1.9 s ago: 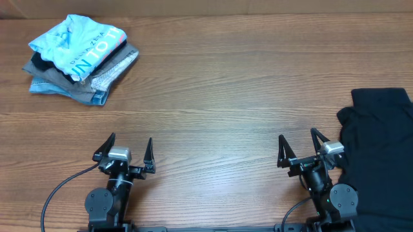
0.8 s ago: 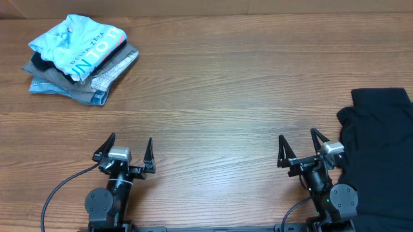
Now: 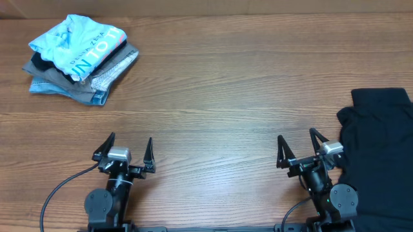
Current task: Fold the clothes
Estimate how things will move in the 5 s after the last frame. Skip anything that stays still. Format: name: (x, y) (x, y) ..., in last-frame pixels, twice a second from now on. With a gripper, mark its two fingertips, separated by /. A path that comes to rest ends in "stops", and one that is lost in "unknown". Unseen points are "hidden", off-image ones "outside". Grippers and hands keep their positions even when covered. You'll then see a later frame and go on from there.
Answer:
black t-shirt: (382, 161) (382, 161) (382, 161) (382, 161) (380, 160) (371, 153) (334, 139) (283, 127) (279, 128) (279, 128) (266, 126)
robot's left gripper: (115, 133)/(149, 137) (106, 121)/(145, 128) (114, 101)/(149, 101) (125, 101)/(157, 99) (125, 101)/(157, 99) (125, 99)/(157, 98) (124, 95)/(156, 95) (126, 87)/(160, 89) (192, 88)/(220, 97) (192, 95)/(210, 102) (164, 99)/(164, 99)
robot's right gripper: (279, 137)/(309, 130) (280, 136)/(308, 130) (276, 104)/(307, 109) (321, 102)/(345, 122) (339, 116)/(354, 136) (337, 120)/(337, 120) (248, 92)/(248, 92) (227, 95)/(238, 100) (298, 72)/(311, 81) (297, 86)/(310, 94) (304, 101)/(316, 108)

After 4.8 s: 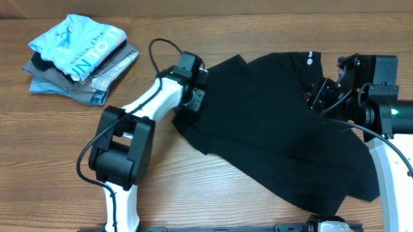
black t-shirt: (279, 128) (248, 123) (223, 119) (220, 119) (237, 112) (255, 105) (266, 102) (269, 105) (272, 108) stops
robot's left gripper: (192, 101)/(192, 101) (134, 103)/(138, 102) (119, 67)/(143, 66) (121, 70)/(145, 68) (127, 70)/(153, 68) (136, 74)/(165, 73) (136, 82)/(165, 81) (135, 86)/(165, 85) (150, 115)/(179, 115) (188, 150)/(210, 159) (194, 154)/(202, 158)
robot's right gripper: (300, 91)/(313, 98) (306, 109)/(318, 117) (328, 140)/(341, 153) (325, 135)/(326, 135) (372, 53)/(387, 77) (345, 116)/(359, 134) (340, 150)/(340, 150) (359, 155)/(363, 160) (348, 143)/(361, 160) (340, 134)/(352, 151) (340, 133)/(351, 150)

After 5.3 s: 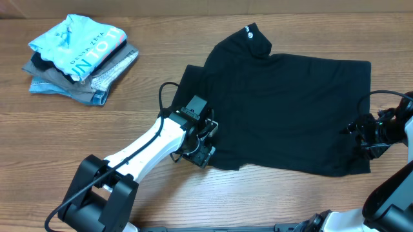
black t-shirt: (272, 108) (271, 108) (265, 117) (265, 118) (263, 118) (251, 120) (239, 122) (233, 122) (233, 122) (233, 122) (230, 120)
robot's left gripper: (189, 153)/(207, 162) (194, 169)/(194, 169) (183, 192)/(189, 194) (187, 132)/(190, 133) (183, 124)/(183, 124) (152, 123)/(153, 123) (148, 122)/(156, 121) (146, 117)/(164, 116) (163, 84)/(173, 85) (168, 72)/(178, 73) (163, 77)/(163, 77)
robot's right gripper: (339, 133)/(350, 149) (339, 133)/(350, 149) (339, 132)/(350, 149) (339, 130)/(351, 147) (337, 130)/(348, 147) (328, 126)/(341, 142) (323, 156)/(325, 159) (338, 170)/(339, 174) (337, 131)/(341, 141) (316, 114)/(322, 123) (305, 115)/(316, 124)

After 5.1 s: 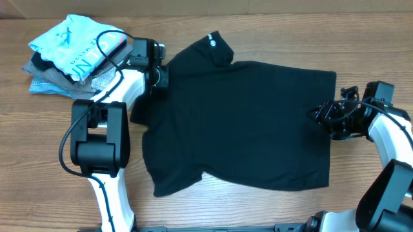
black t-shirt: (229, 119) (228, 118) (235, 117) (242, 120) (243, 120) (242, 120) (242, 120) (242, 120) (233, 117) (220, 113) (211, 111)
robot's left gripper: (159, 76)/(162, 76) (148, 65)/(166, 64) (144, 65)/(163, 64) (153, 87)/(165, 87) (152, 105)/(155, 106) (139, 94)/(144, 94) (134, 82)/(143, 82) (160, 86)/(169, 87) (179, 78)/(185, 80) (155, 80)/(157, 80) (145, 78)/(155, 78)
robot's right gripper: (307, 113)/(318, 123) (313, 114)/(324, 124) (334, 125)/(334, 125) (348, 119)/(351, 122) (346, 108)/(350, 113) (331, 126)/(336, 132) (331, 156)/(336, 164) (326, 137)/(329, 143) (315, 130)/(317, 135) (308, 134)/(313, 140) (309, 143)/(316, 151)

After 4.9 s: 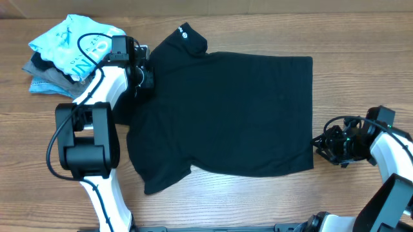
robot's left gripper: (145, 80)/(154, 79) (139, 62)/(153, 62) (140, 75)/(154, 74) (141, 89)/(155, 88) (133, 100)/(150, 99) (136, 118)/(153, 116) (149, 138)/(167, 137) (162, 169)/(177, 167) (174, 177)/(188, 179) (168, 183)/(180, 185) (162, 181)/(178, 184)
robot's right gripper: (310, 143)/(316, 150) (294, 154)/(297, 157) (314, 163)/(320, 169) (305, 160)/(317, 173) (300, 173)/(304, 179) (303, 170)/(303, 171) (304, 176)/(305, 176) stops

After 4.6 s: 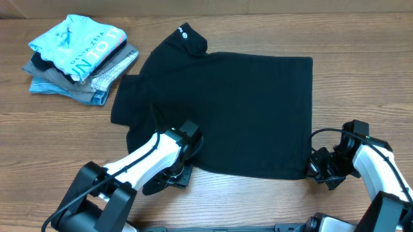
black t-shirt: (211, 111) (211, 111) (211, 111) (211, 111) (209, 111) (209, 109) (209, 104) (209, 99) (210, 97) stops
robot's left gripper: (165, 183)/(178, 186) (163, 181)/(177, 183) (164, 184)/(180, 183) (168, 183)/(169, 183) (161, 189)/(161, 189) (159, 179)/(159, 179) (159, 161)/(159, 161) (160, 139)/(160, 139) (159, 122)/(160, 122) (147, 120)/(169, 126) (149, 125)/(171, 132)
robot's right gripper: (305, 175)/(305, 175) (305, 175)/(305, 175) (305, 175)/(305, 175) (305, 175)/(305, 175) (310, 167)/(310, 167) (308, 153)/(308, 153) (307, 130)/(307, 131) (310, 118)/(310, 118) (309, 116)/(309, 116) (305, 101)/(312, 116) (299, 113)/(307, 128)

